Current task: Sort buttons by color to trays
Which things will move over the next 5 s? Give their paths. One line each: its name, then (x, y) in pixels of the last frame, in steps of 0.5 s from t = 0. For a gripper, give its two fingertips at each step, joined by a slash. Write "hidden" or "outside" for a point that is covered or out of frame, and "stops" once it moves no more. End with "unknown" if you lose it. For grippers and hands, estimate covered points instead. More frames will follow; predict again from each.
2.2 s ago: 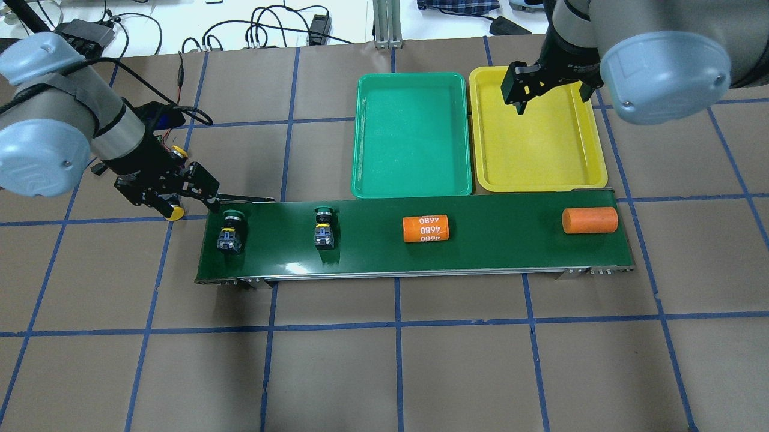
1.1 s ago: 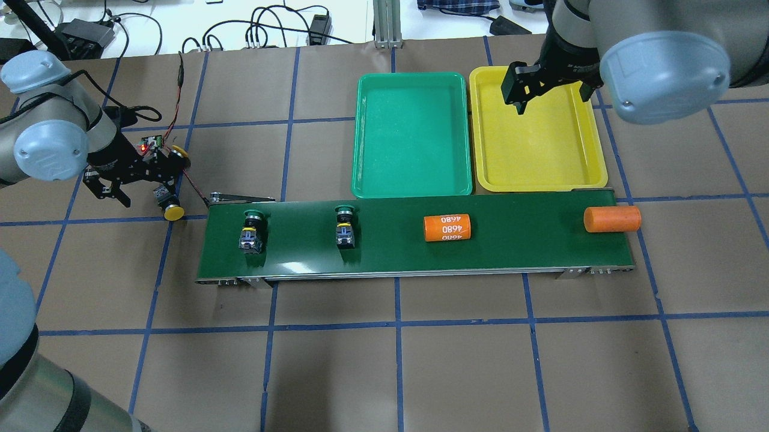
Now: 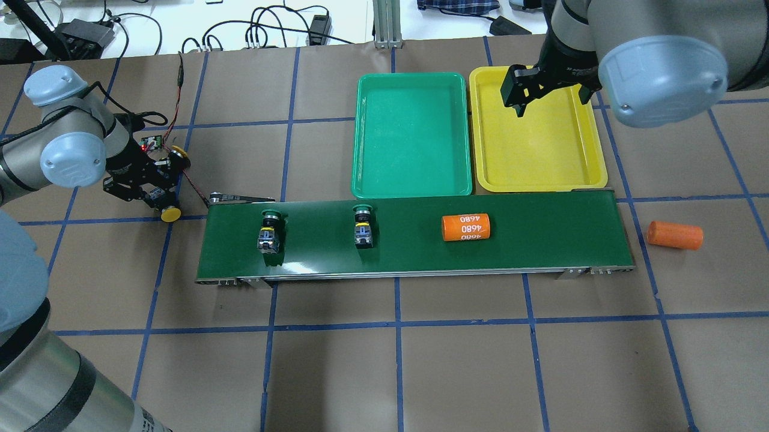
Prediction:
green push button: (363, 227) (370, 227) (382, 226) (390, 226) (398, 225) (406, 224) (418, 224) (426, 224) (435, 224) (444, 223) (455, 223)
green push button: (269, 232) (276, 231) (288, 230) (296, 230) (304, 230) (311, 230) (323, 229) (331, 229) (340, 229) (350, 229) (360, 228)
yellow push button: (166, 204) (162, 201) (172, 197) (202, 213) (212, 230) (219, 233) (233, 232) (241, 232) (249, 232) (258, 231) (269, 230)
orange cylinder labeled 4680: (466, 227) (473, 227) (485, 226) (493, 226) (501, 226) (509, 226) (522, 224) (531, 224) (540, 224) (549, 224) (560, 223)
robot's left gripper: (150, 205)/(177, 196) (147, 196)/(165, 191) (160, 192)/(179, 189) (197, 208)/(215, 209) (206, 222)/(223, 224) (192, 217)/(231, 220) (159, 180)/(202, 186) (124, 154)/(164, 165) (122, 155)/(158, 167) (141, 157)/(172, 170) (158, 166)/(171, 172)

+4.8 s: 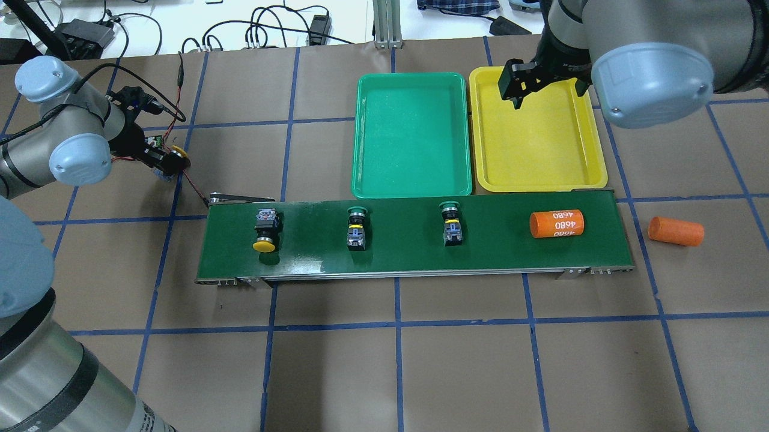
green push button: (452, 223) (461, 223) (471, 223) (480, 222) (489, 222) (498, 222) (508, 221) (517, 221) (526, 220) (535, 220) (544, 220)
green push button: (357, 228) (366, 228) (376, 227) (384, 227) (393, 227) (402, 227) (412, 227) (421, 226) (430, 226) (439, 226) (448, 226)
yellow push button: (266, 230) (275, 230) (284, 230) (293, 229) (302, 229) (310, 229) (320, 229) (329, 229) (338, 228) (346, 228) (355, 228)
yellow push button: (172, 162) (169, 155) (185, 172) (206, 194) (215, 222) (240, 227) (251, 226) (259, 226) (268, 226) (277, 226) (284, 226)
orange cylinder labeled 4680: (558, 223) (567, 223) (577, 223) (586, 222) (596, 222) (605, 221) (615, 221) (633, 217) (645, 212) (642, 203) (642, 203)
robot's left gripper: (151, 163)/(173, 172) (159, 161)/(170, 166) (153, 157)/(166, 160) (193, 196)/(208, 197) (202, 227)/(217, 228) (186, 226)/(226, 227) (153, 206)/(201, 207) (120, 192)/(174, 193) (118, 198)/(173, 200) (121, 199)/(175, 201) (132, 200)/(188, 200)
robot's right gripper: (518, 102)/(576, 91) (518, 102)/(576, 91) (518, 102)/(576, 91) (518, 102)/(576, 91) (518, 102)/(576, 91) (518, 102)/(576, 91) (518, 102)/(576, 91) (518, 101)/(576, 91) (518, 102)/(575, 92) (517, 125)/(572, 115) (535, 176)/(581, 166)

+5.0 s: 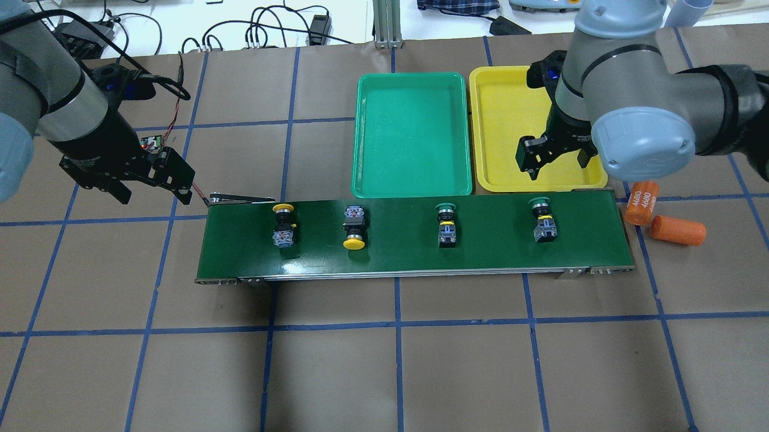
green push button: (543, 220) (551, 220) (560, 220) (568, 220) (581, 220) (583, 196) (562, 154) (492, 124) (438, 115) (428, 117) (434, 109)
green push button: (447, 226) (455, 225) (463, 225) (471, 224) (479, 224) (489, 224) (498, 223) (508, 223) (517, 223) (527, 222) (537, 222)
yellow push button: (354, 228) (363, 228) (371, 227) (378, 227) (387, 227) (396, 226) (406, 226) (414, 226) (423, 225) (432, 224) (442, 224)
yellow push button: (284, 226) (292, 225) (300, 225) (307, 224) (316, 224) (325, 224) (335, 223) (343, 223) (352, 223) (361, 223) (370, 222)
robot's left gripper: (130, 199)/(185, 200) (147, 206)/(204, 207) (145, 206)/(203, 207) (147, 203)/(205, 204) (146, 200)/(205, 201) (147, 200)/(205, 201) (146, 199)/(204, 200) (144, 197)/(203, 198) (140, 197)/(201, 198) (140, 201)/(201, 203) (154, 198)/(214, 202)
robot's right gripper: (532, 173)/(579, 162) (544, 201)/(586, 194) (541, 212)/(576, 207) (550, 212)/(584, 207) (573, 213)/(597, 209) (577, 200)/(597, 198) (554, 141)/(575, 139) (475, 111)/(494, 108) (429, 104)/(447, 102) (418, 95)/(444, 92) (426, 109)/(468, 103)

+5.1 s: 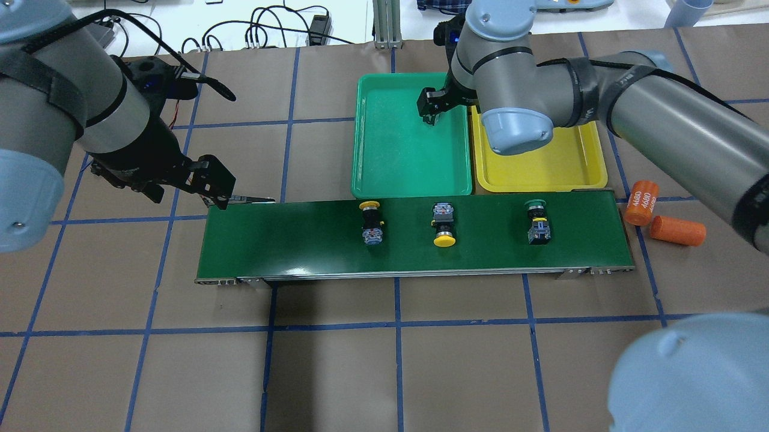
green push button: (538, 222) (547, 221) (554, 221) (564, 221) (575, 218) (567, 203) (517, 164) (469, 130) (437, 134) (412, 137) (410, 140)
yellow push button: (443, 224) (452, 224) (459, 224) (471, 223) (481, 223) (491, 223) (500, 222) (509, 222) (519, 221) (528, 221) (538, 221)
yellow push button: (371, 222) (380, 222) (387, 222) (397, 221) (408, 221) (417, 221) (426, 220) (435, 220) (445, 220) (455, 219) (464, 219)
robot's right gripper: (433, 113)/(476, 107) (496, 147)/(544, 140) (535, 184)/(585, 179) (545, 212)/(592, 208) (558, 223)/(592, 221) (574, 207)/(591, 206) (545, 157)/(562, 157) (454, 130)/(470, 131) (411, 128)/(426, 129) (406, 139)/(420, 140) (399, 122)/(432, 125)

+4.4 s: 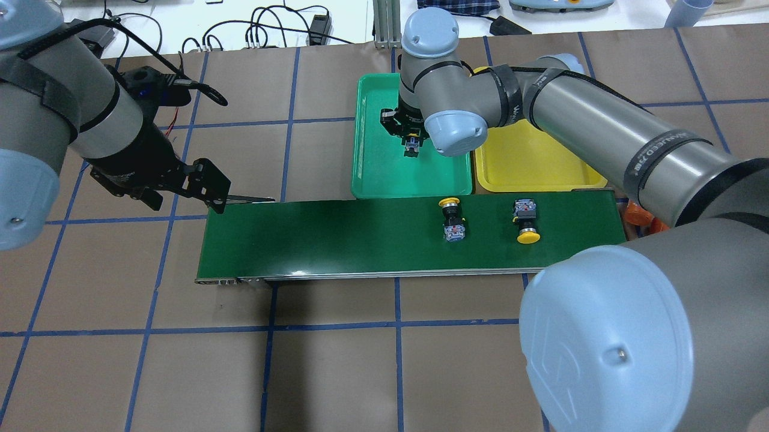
yellow push button: (526, 221) (536, 221) (546, 221) (555, 221) (565, 221) (575, 221) (582, 212) (584, 171) (565, 140) (544, 147) (542, 148)
yellow push button: (453, 220) (462, 219) (471, 219) (481, 218) (491, 218) (500, 217) (509, 217) (518, 217) (526, 216) (535, 216) (545, 216)
robot's right gripper: (406, 138)/(420, 139) (399, 127)/(426, 130) (437, 105)/(483, 103) (521, 141)/(571, 135) (550, 198)/(597, 194) (549, 213)/(590, 210) (565, 212)/(586, 210) (572, 161)/(593, 159) (549, 133)/(568, 132) (532, 129)/(565, 126) (535, 142)/(581, 139)

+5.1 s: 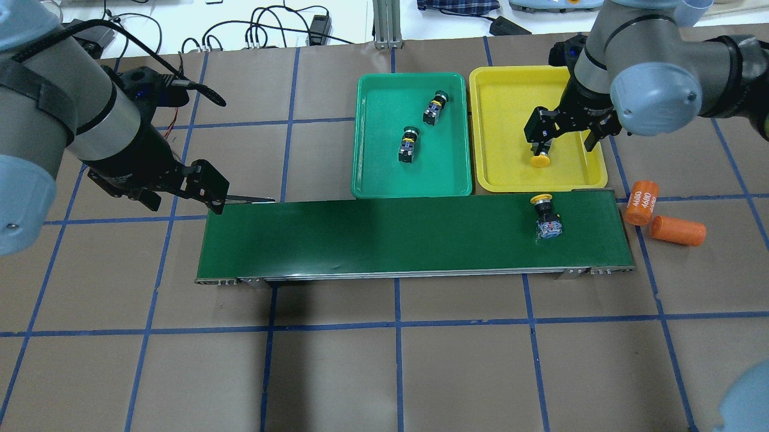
yellow push button: (547, 216) (555, 215) (564, 215) (571, 207) (578, 196) (561, 162) (529, 125) (500, 136) stops
robot's right gripper: (537, 150)/(584, 147) (538, 202)/(585, 200) (547, 216)/(588, 212) (562, 215)/(590, 212) (566, 201)/(586, 199) (555, 150)/(575, 148) (503, 115)/(521, 113) (492, 121)/(517, 119) (494, 104)/(540, 100) (511, 96)/(564, 92) (525, 96)/(586, 93)

